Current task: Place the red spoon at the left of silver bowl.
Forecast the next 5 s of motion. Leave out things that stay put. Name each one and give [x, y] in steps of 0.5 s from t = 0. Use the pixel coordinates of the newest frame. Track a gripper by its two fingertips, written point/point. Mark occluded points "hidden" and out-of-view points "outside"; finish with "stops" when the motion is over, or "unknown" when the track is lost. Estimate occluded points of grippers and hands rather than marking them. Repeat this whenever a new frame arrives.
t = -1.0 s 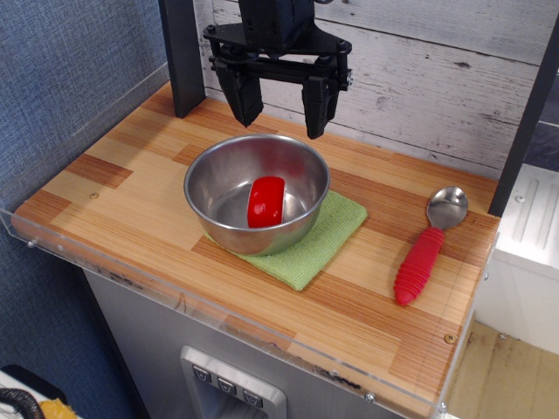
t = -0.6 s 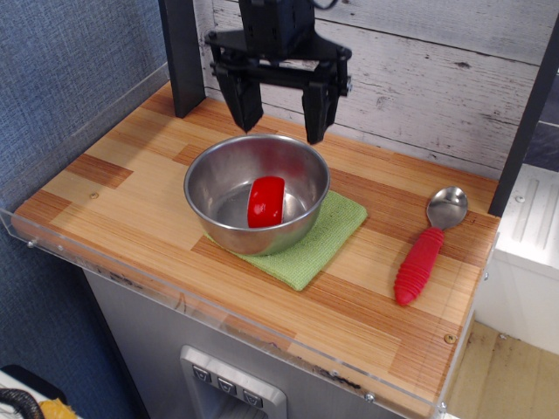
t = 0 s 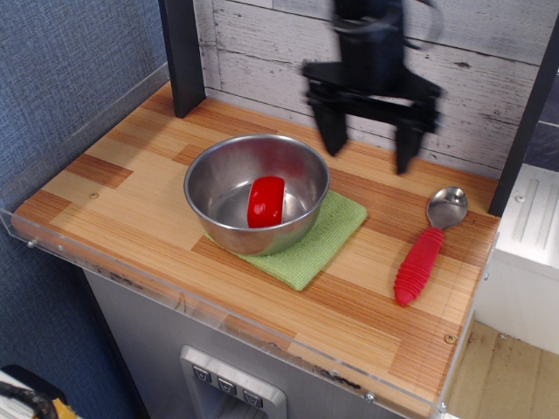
red-handled spoon: [430, 244] [430, 244] [430, 244] [430, 244] [434, 246] [444, 250] [433, 219] [392, 175] [256, 118] [196, 109] [129, 123]
black robot gripper: [334, 155]/[402, 173] [395, 203]/[467, 227] [406, 236]/[477, 260] [388, 239]/[453, 266] [400, 244]/[454, 270] [424, 249]/[459, 265] [419, 217]/[451, 229] [383, 174]/[413, 184] [248, 119]/[273, 128] [188, 110]/[213, 120] [122, 122]/[147, 132]

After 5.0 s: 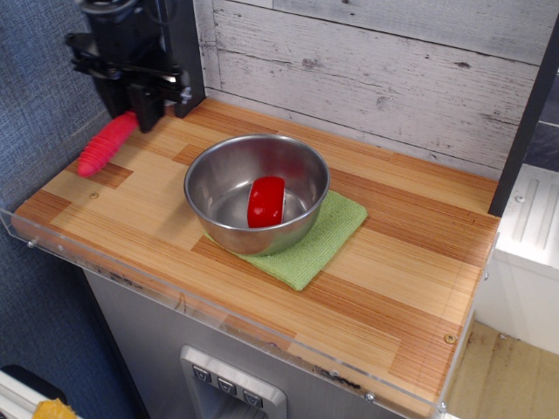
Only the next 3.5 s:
red-handled spoon: [129, 123] [133, 152] [143, 165] [152, 172] [154, 179] stops
black robot gripper: [122, 122]/[147, 132] [123, 151]/[146, 161] [133, 164]/[155, 174] [142, 171]/[176, 184] [136, 151]/[184, 165] [143, 126]/[197, 132] [225, 110]/[283, 121] [304, 98]/[365, 118]

